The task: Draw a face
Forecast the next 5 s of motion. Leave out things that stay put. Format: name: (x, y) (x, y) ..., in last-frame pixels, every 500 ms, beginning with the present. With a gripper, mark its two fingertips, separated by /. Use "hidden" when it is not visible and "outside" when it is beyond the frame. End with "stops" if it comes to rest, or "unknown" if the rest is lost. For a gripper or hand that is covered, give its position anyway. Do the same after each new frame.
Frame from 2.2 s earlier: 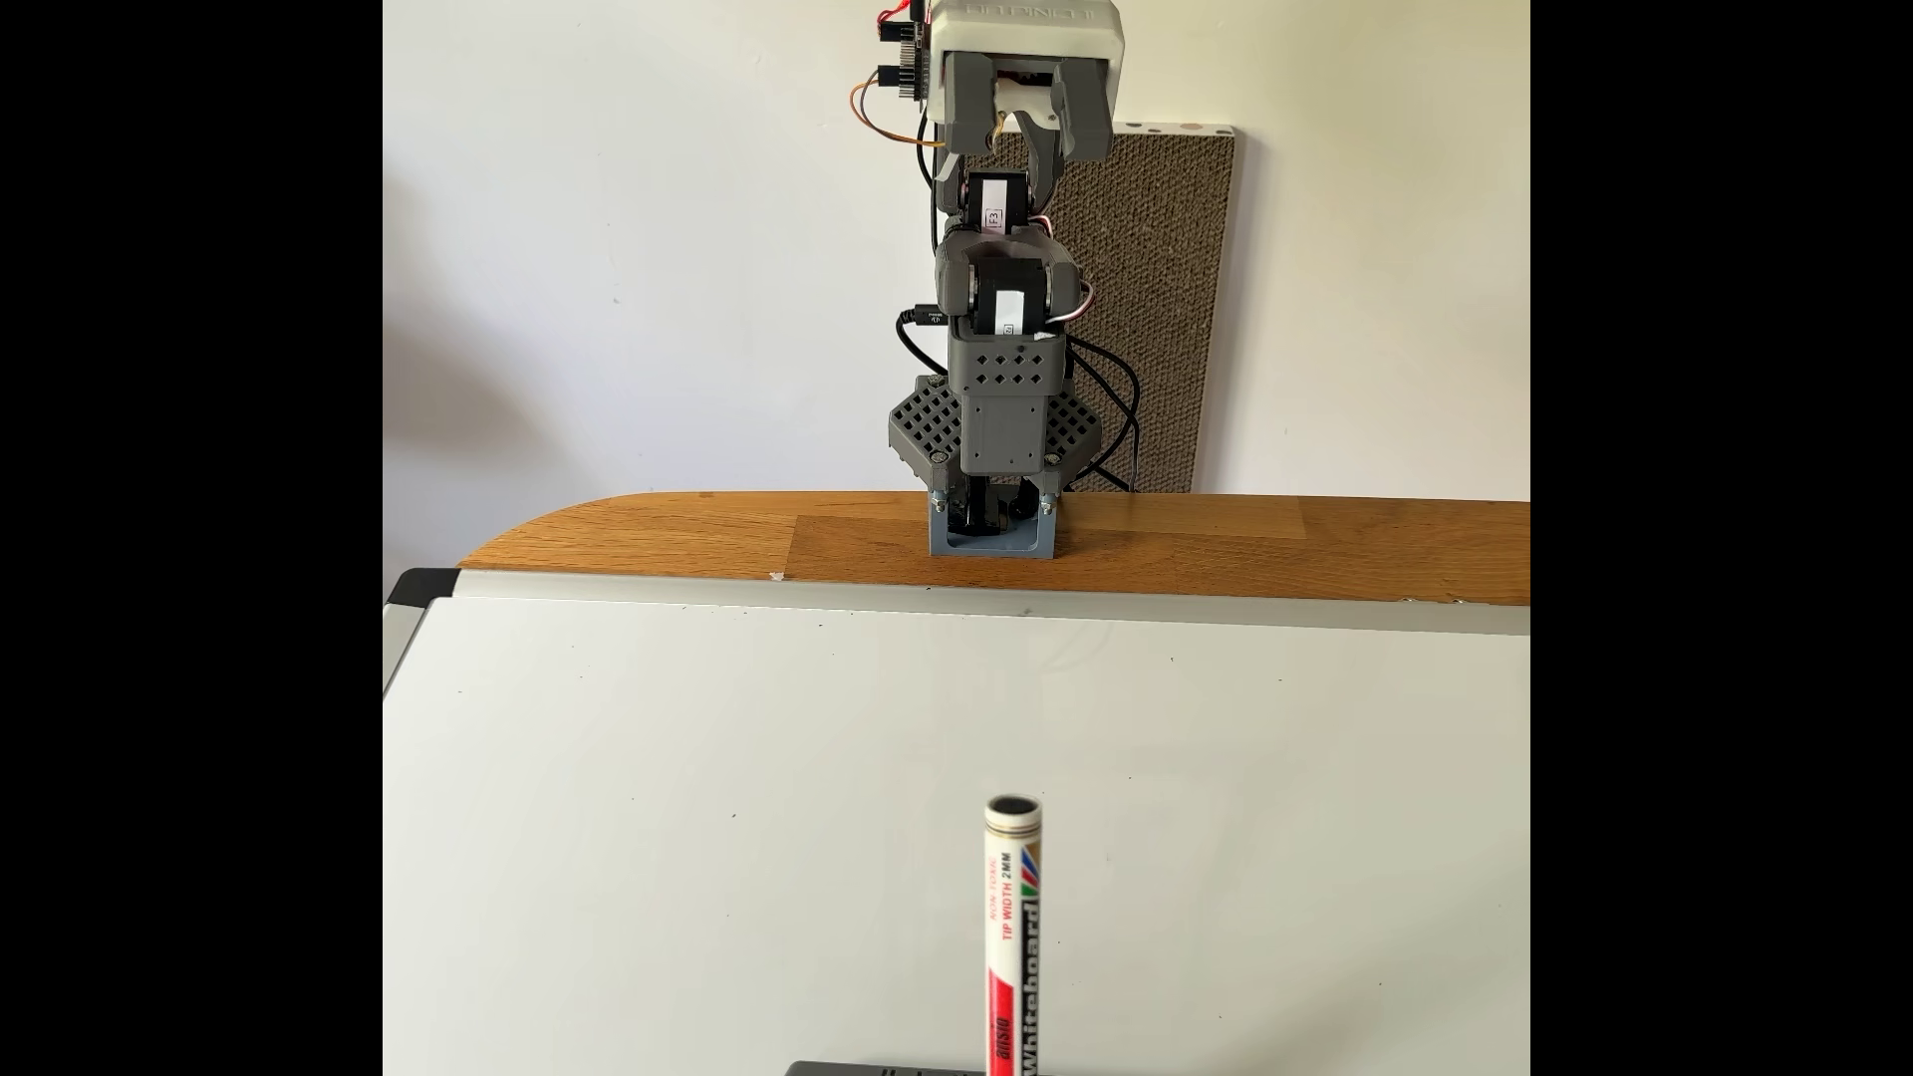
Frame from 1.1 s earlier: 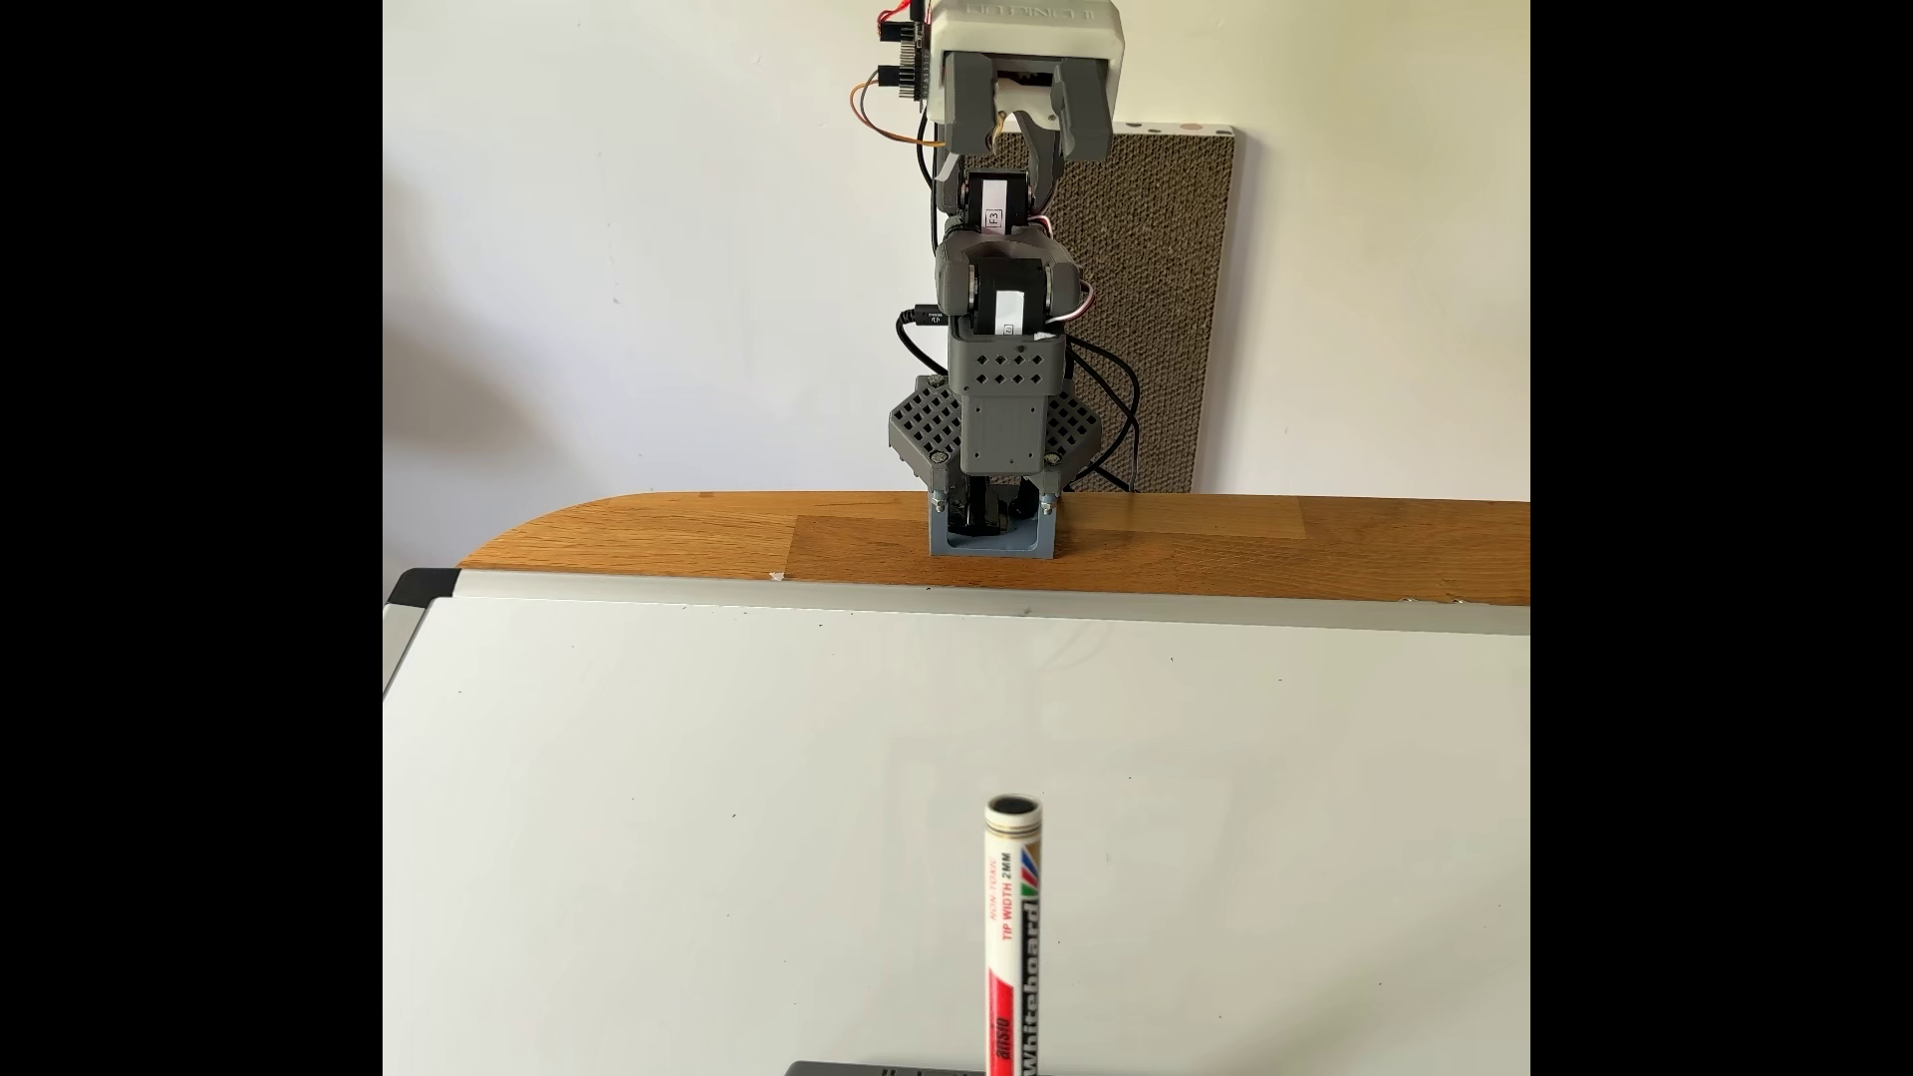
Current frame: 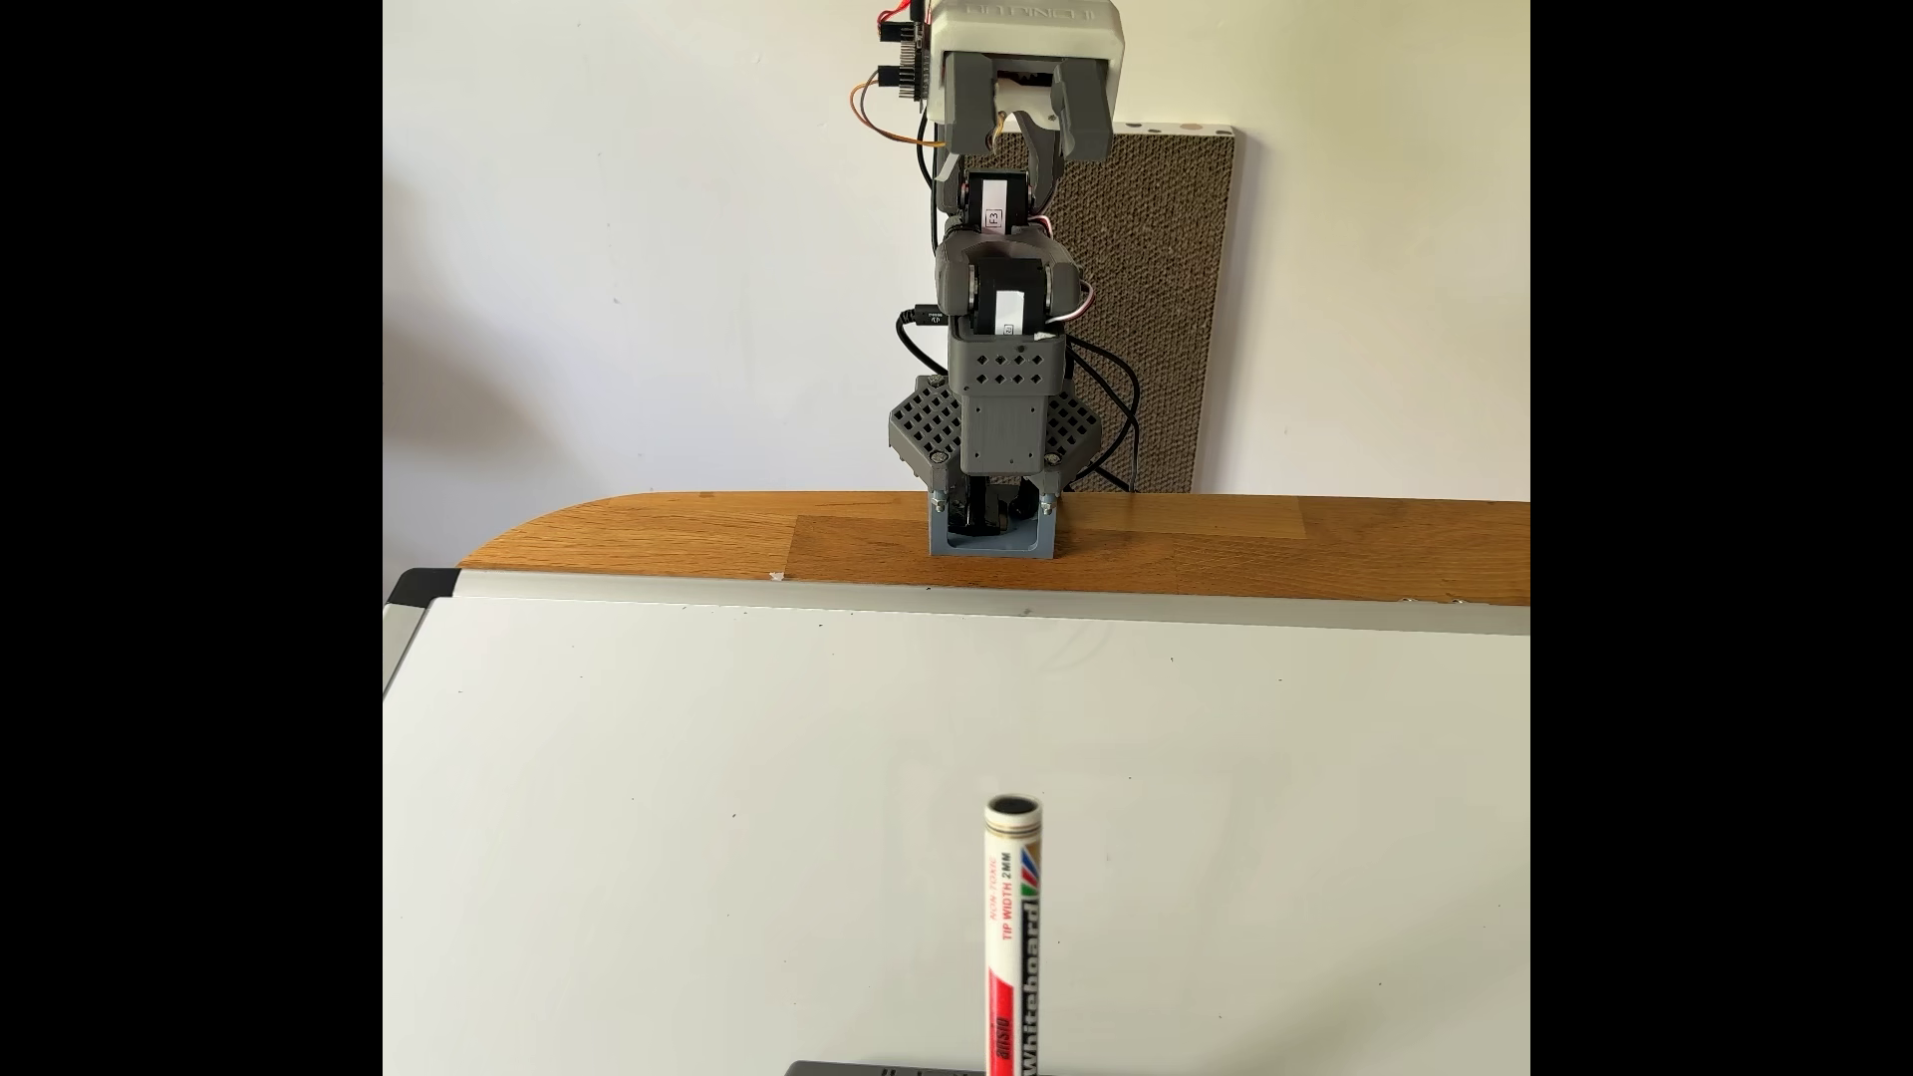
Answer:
gripper: (1022, 144)/outside (1022, 144)/outside (1028, 117)/outside (1062, 238)/outside (1079, 482)/(1183, 356) (1055, 642)/(1157, 646) (1055, 736)/(1155, 807) (1055, 791)/(1152, 901) (1005, 799)/(1104, 925) (1022, 788)/(1131, 934) (1043, 770)/(1181, 907)

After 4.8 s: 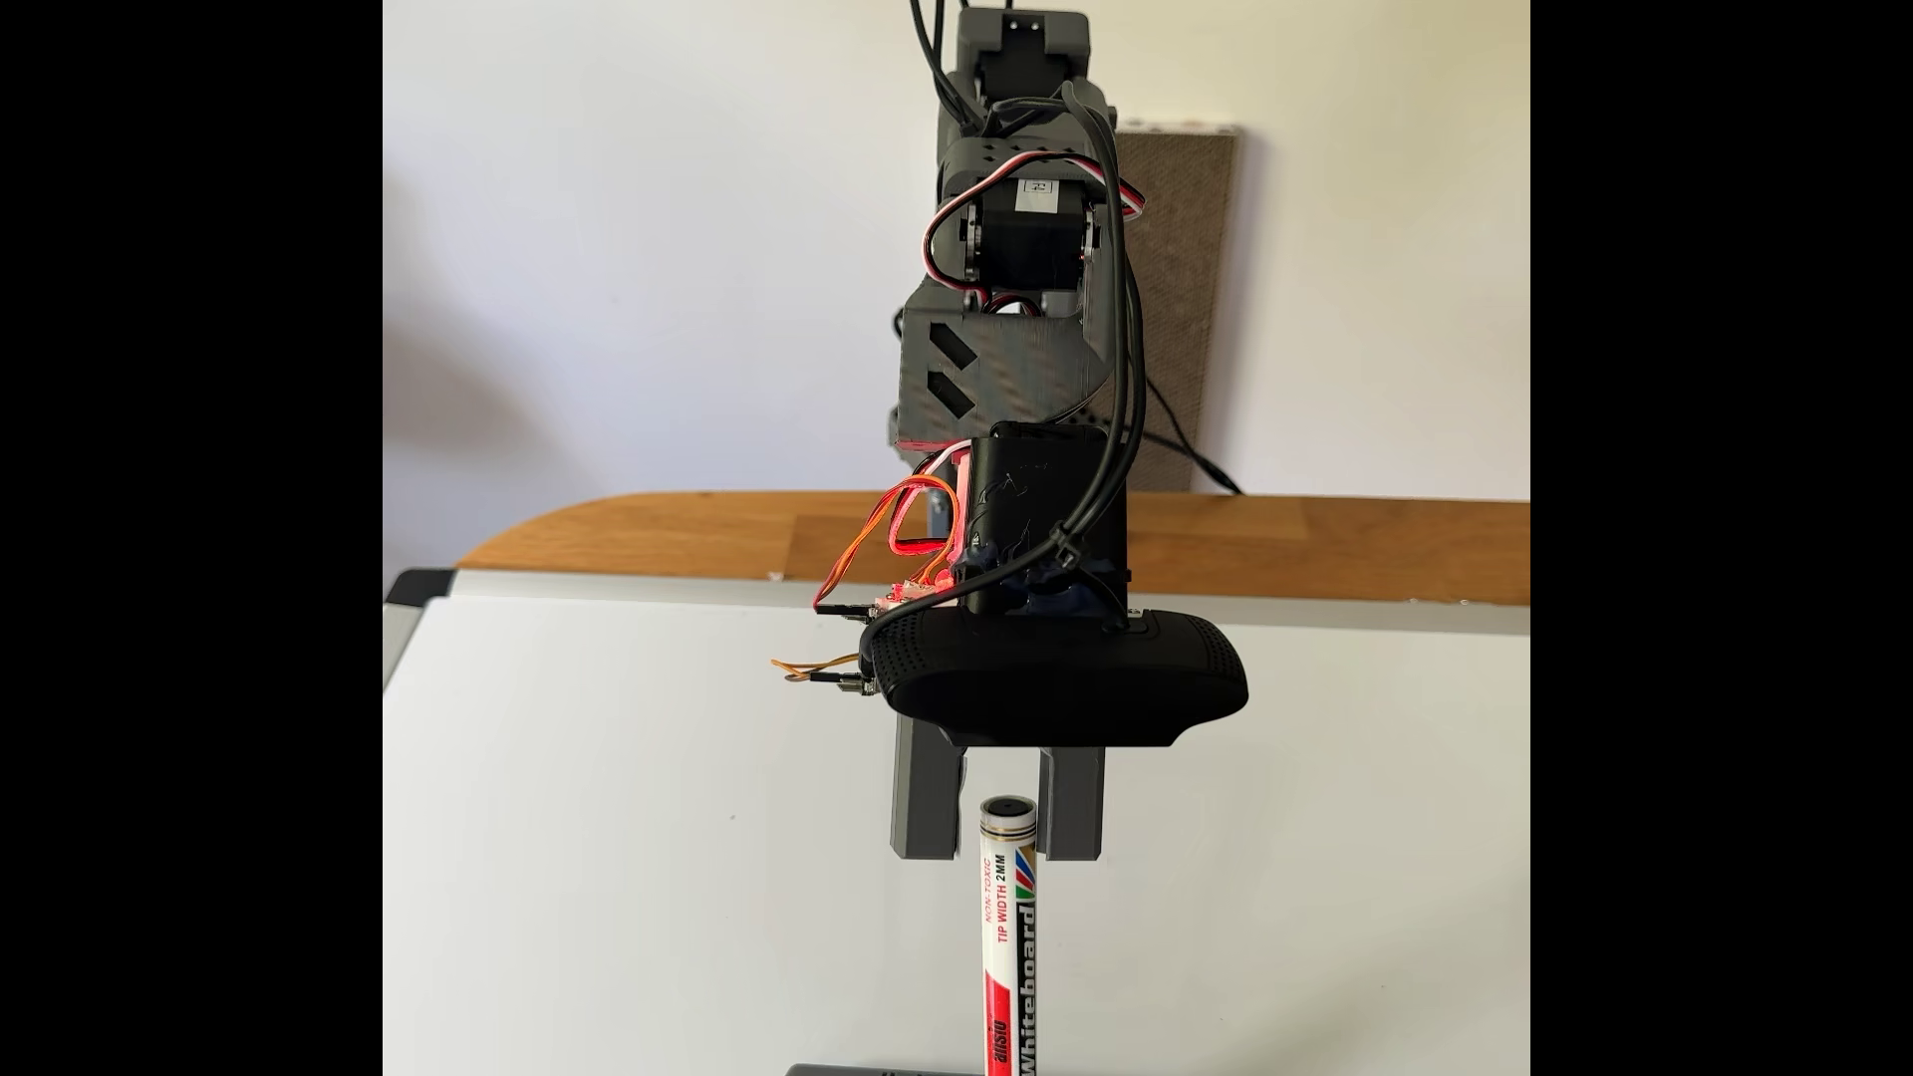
gripper: (1022, 774)/(1133, 907) (1047, 768)/(1192, 907) (1048, 779)/(1202, 935) (1047, 784)/(1203, 944) (1047, 803)/(1211, 984) (1048, 802)/(1213, 989) (1038, 811)/(1186, 997) (1041, 846)/(1156, 998) (1043, 874)/(1114, 972) (1042, 882)/(1076, 930) (1042, 874)/(1045, 877)

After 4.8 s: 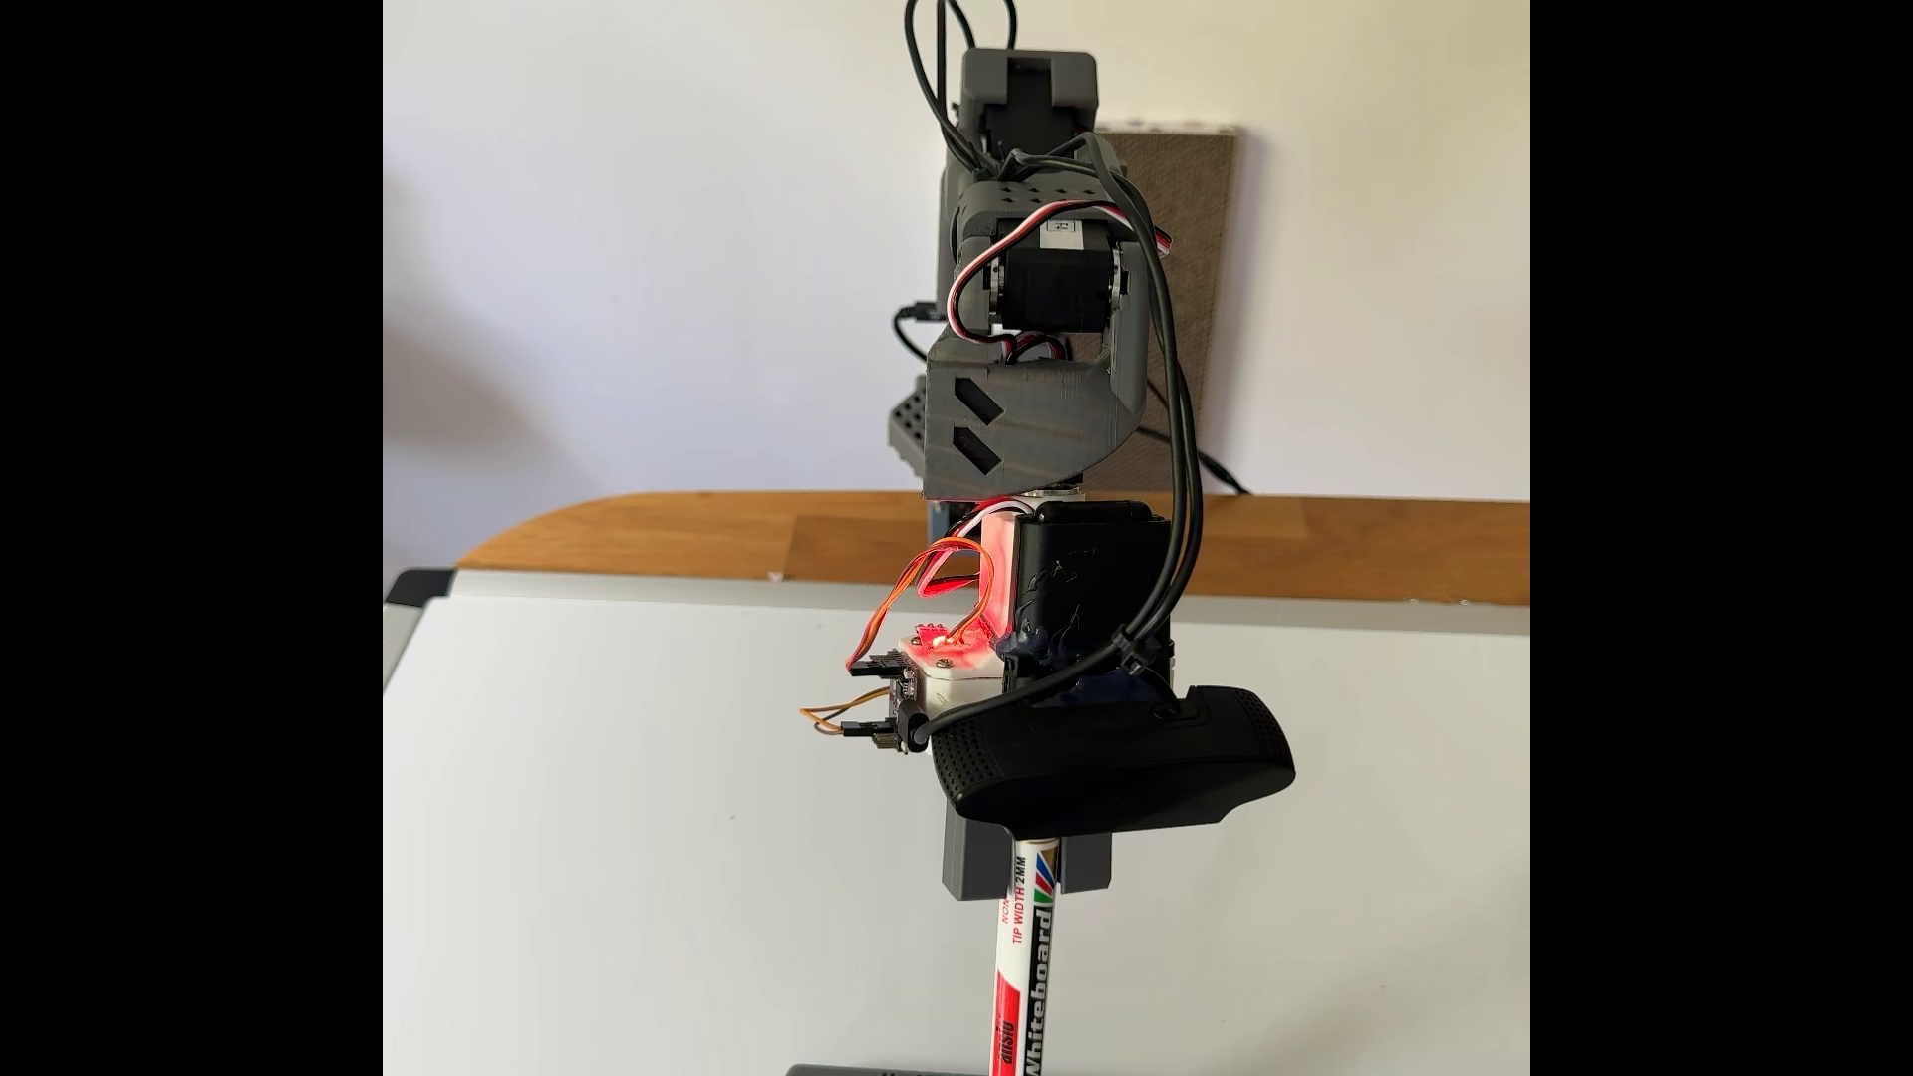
whiteboard marker: (1025, 989) (1025, 989) (1028, 984) (1050, 883) (1117, 714) (1175, 688) (1201, 718) (1201, 796) (1197, 827) (1195, 810) (1193, 792)
gripper: (1042, 878)/(1056, 898) (1042, 872)/(1044, 876) (1049, 869)/(1051, 873) (1075, 775)/(1078, 778) (1111, 590)/(1115, 592) (1194, 559)/(1201, 559) (1186, 620)/(1193, 619) (1212, 712)/(1219, 711) (1206, 759)/(1214, 758) (1198, 749)/(1205, 749) (1190, 690)/(1197, 690)

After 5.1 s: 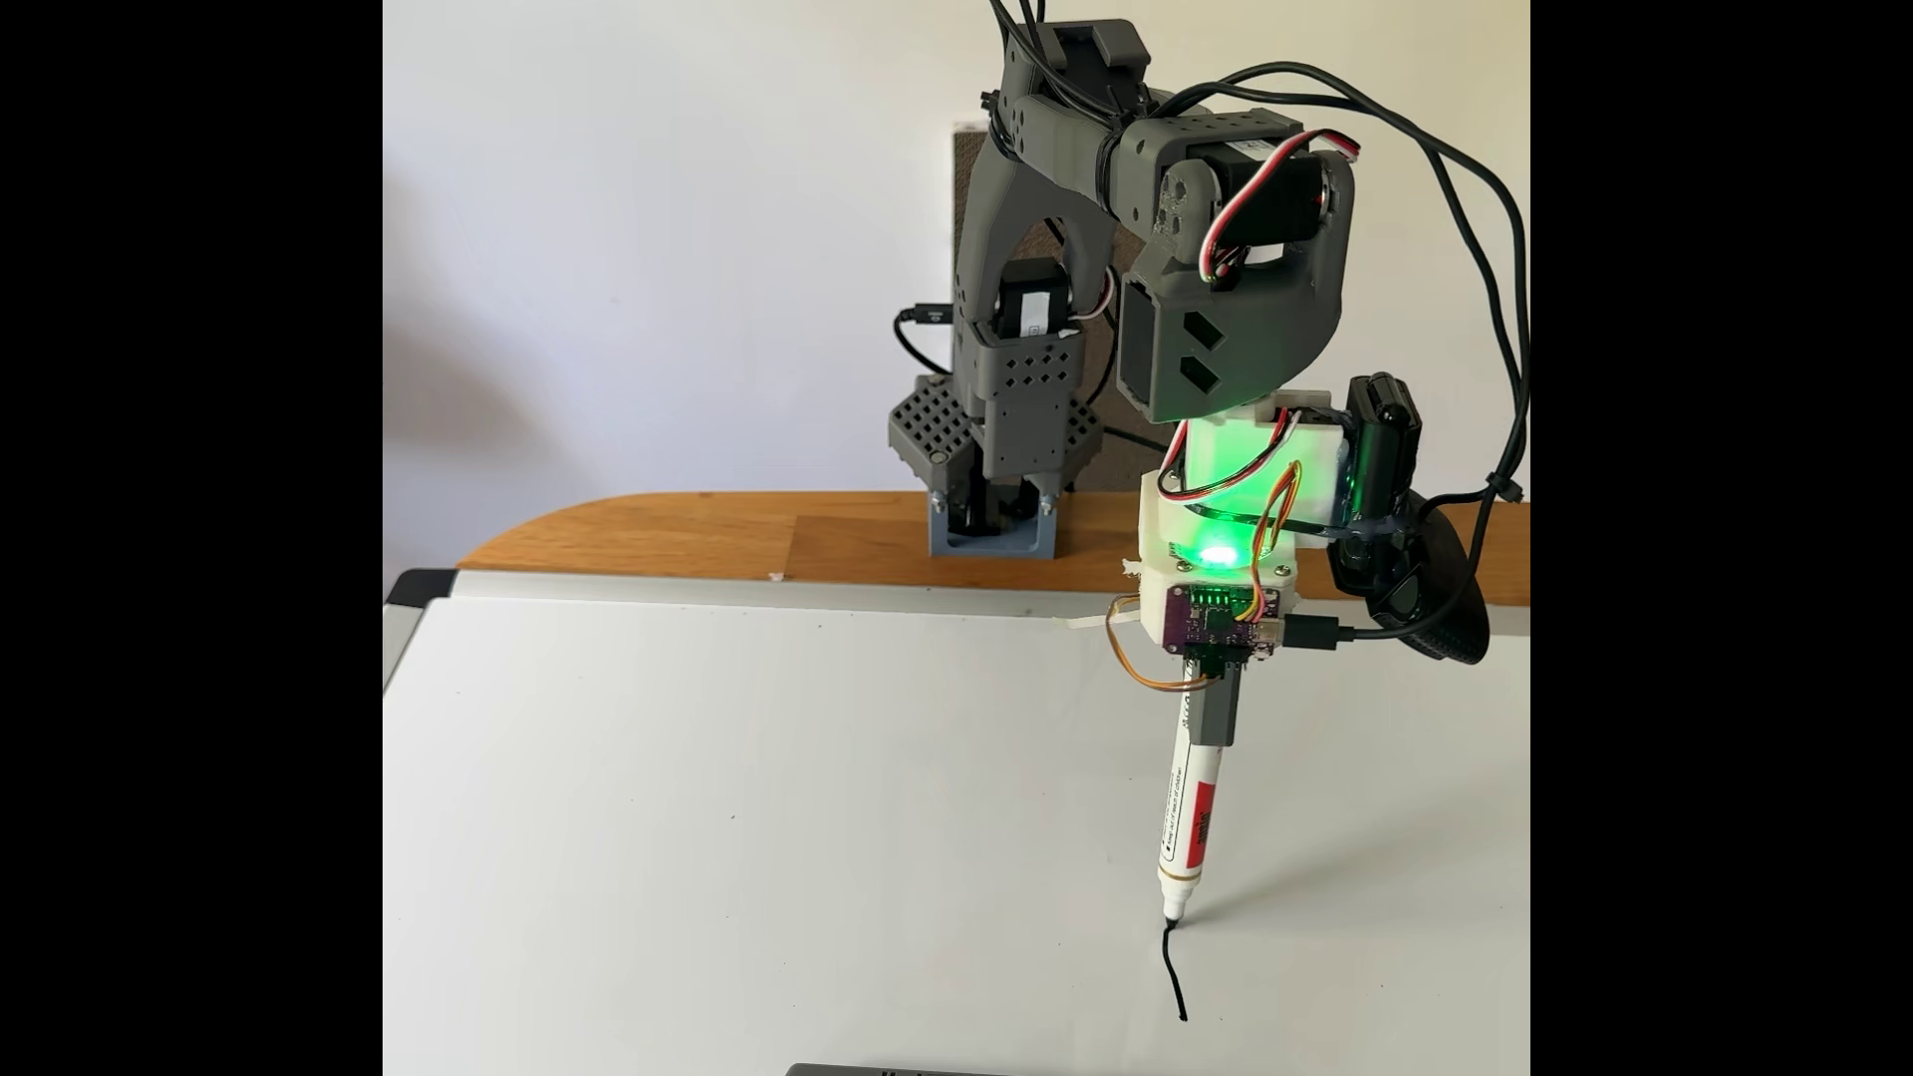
whiteboard marker: (1193, 789) (1088, 772) (1024, 817) (985, 841) (970, 841) (968, 840) (968, 835) (970, 800) (1014, 745) (1121, 671) (1229, 598)
gripper: (1201, 687)/(1208, 687) (1117, 667)/(1124, 667) (1019, 726)/(1027, 727) (1001, 750)/(1009, 751) (985, 744)/(992, 745) (985, 746)/(992, 747) (984, 747)/(991, 747) (984, 702)/(990, 702) (984, 672)/(991, 673) (1098, 592)/(1105, 593) (1226, 505)/(1231, 507)

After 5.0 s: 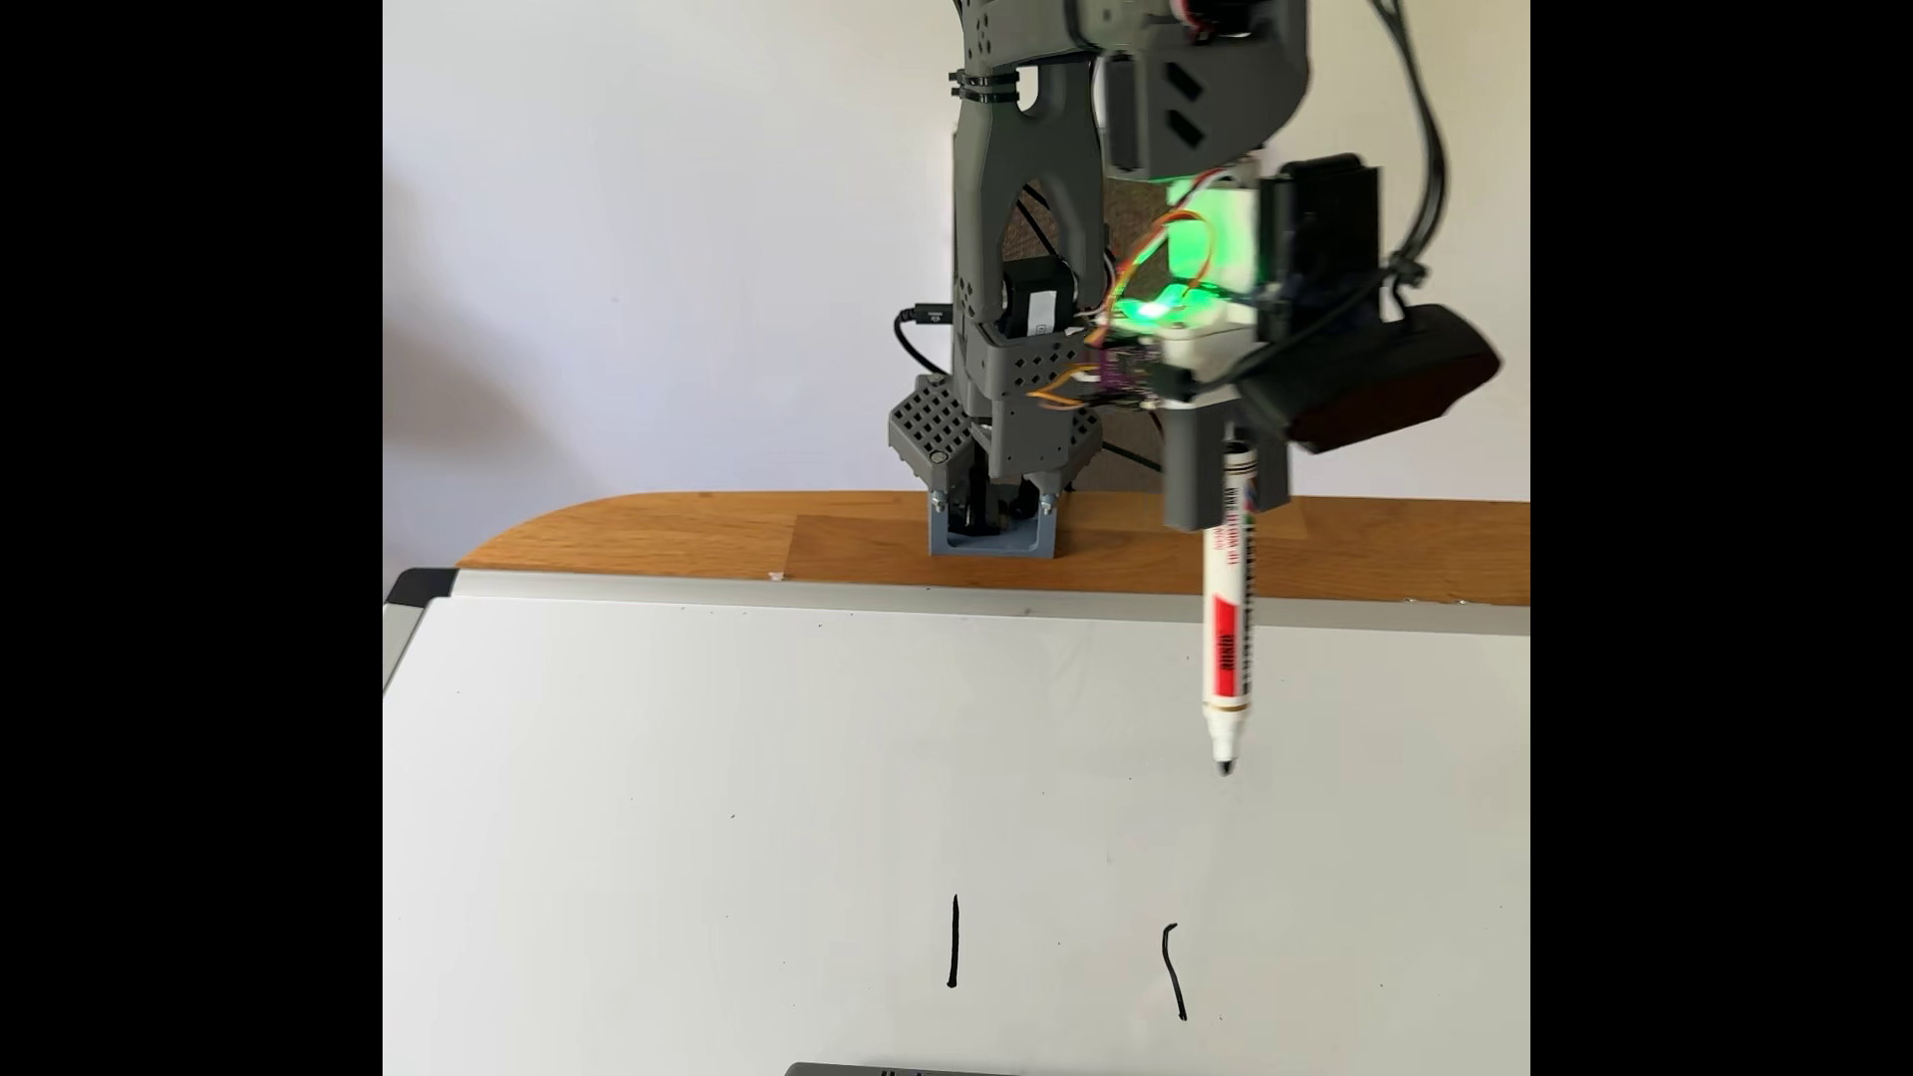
whiteboard marker: (1229, 598) (1286, 613) (1321, 628) (1319, 644) (1318, 661) (1246, 693) (1254, 682) (1218, 701) (1062, 734) (891, 714) (822, 696)
gripper: (1226, 505)/(1231, 507) (1276, 541)/(1280, 543) (1338, 517)/(1343, 519) (1328, 548)/(1333, 550) (1324, 566)/(1329, 568) (1217, 610)/(1221, 613) (1286, 569)/(1291, 572) (1230, 603)/(1235, 605) (1083, 634)/(1086, 636) (906, 624)/(907, 627) (835, 600)/(835, 603)

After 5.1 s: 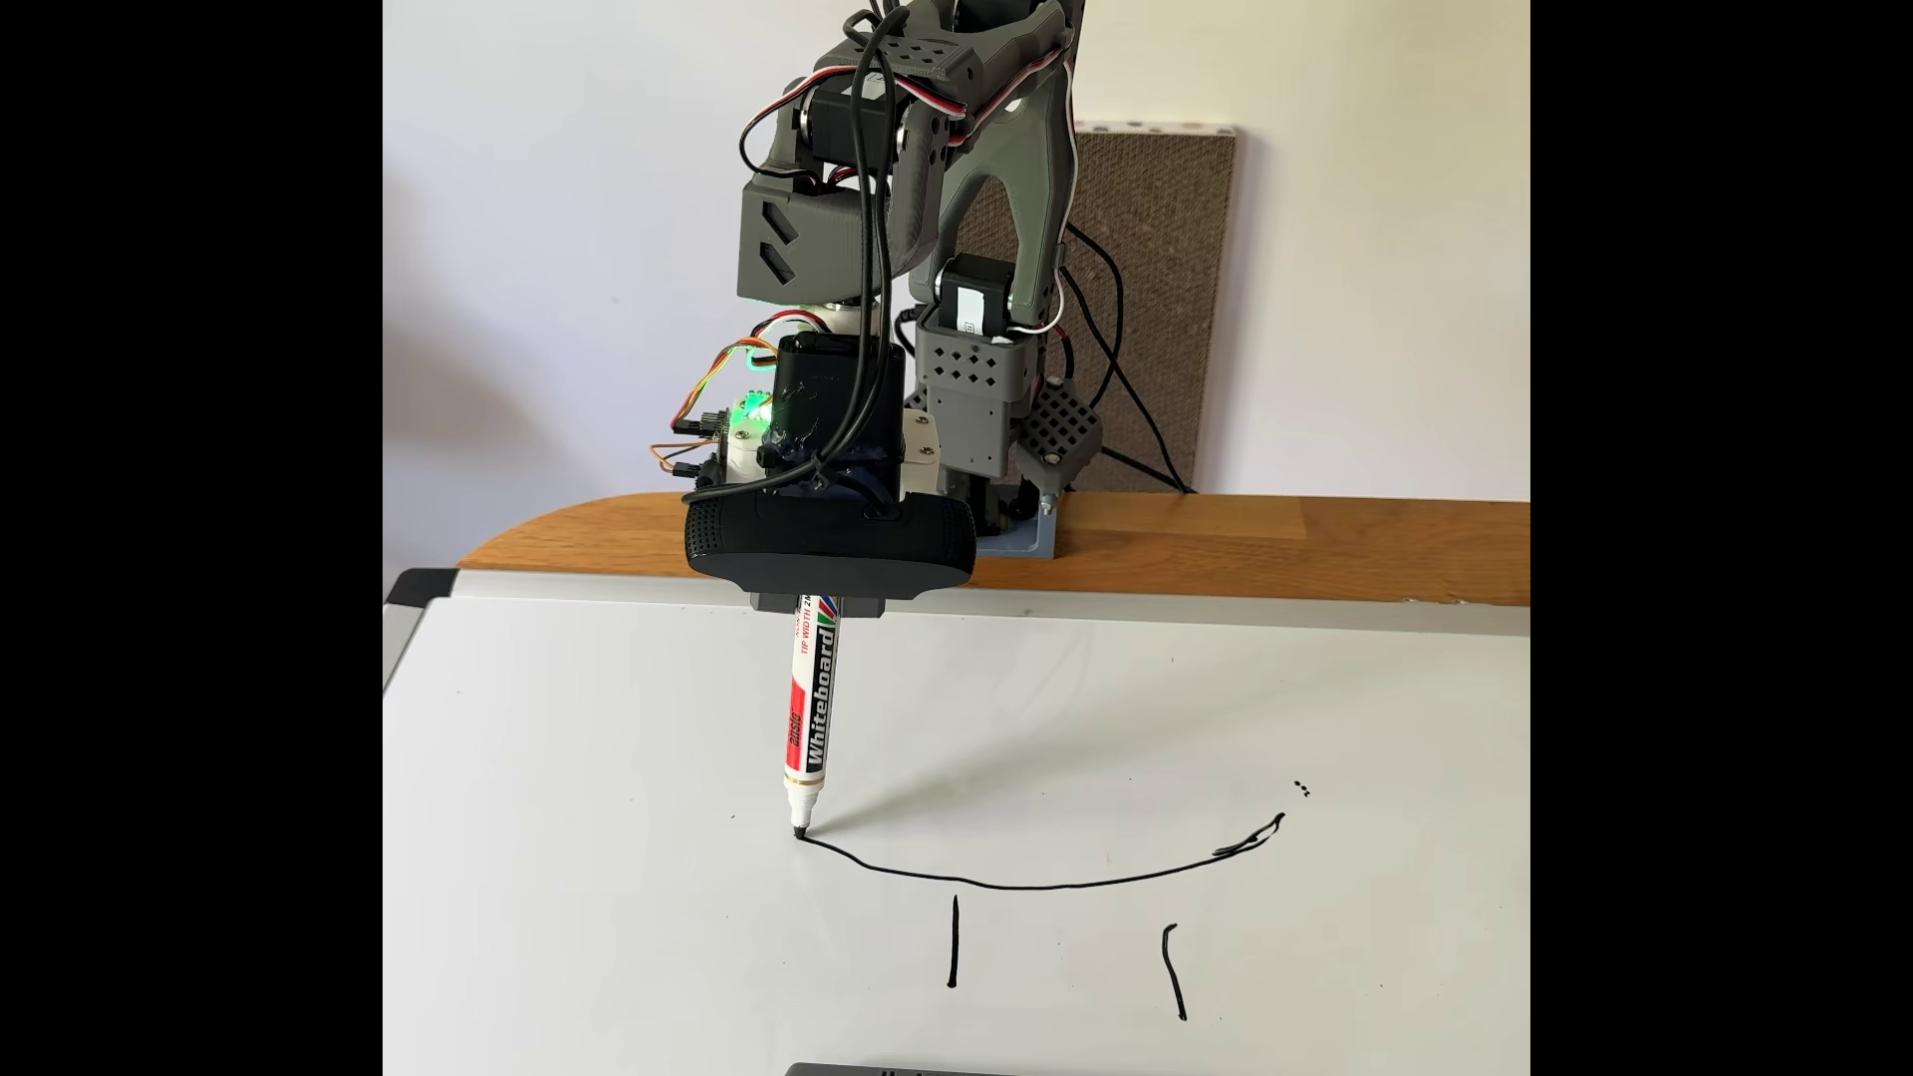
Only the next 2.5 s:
whiteboard marker: (813, 693) (919, 550) (1024, 406) (1115, 233) (1084, 146) (1058, 179)
gripper: (835, 600)/(835, 603) (908, 577)/(910, 580) (1061, 422)/(1064, 421) (1082, 219)/(1084, 214) (1061, 168)/(1061, 163) (1037, 170)/(1037, 165)

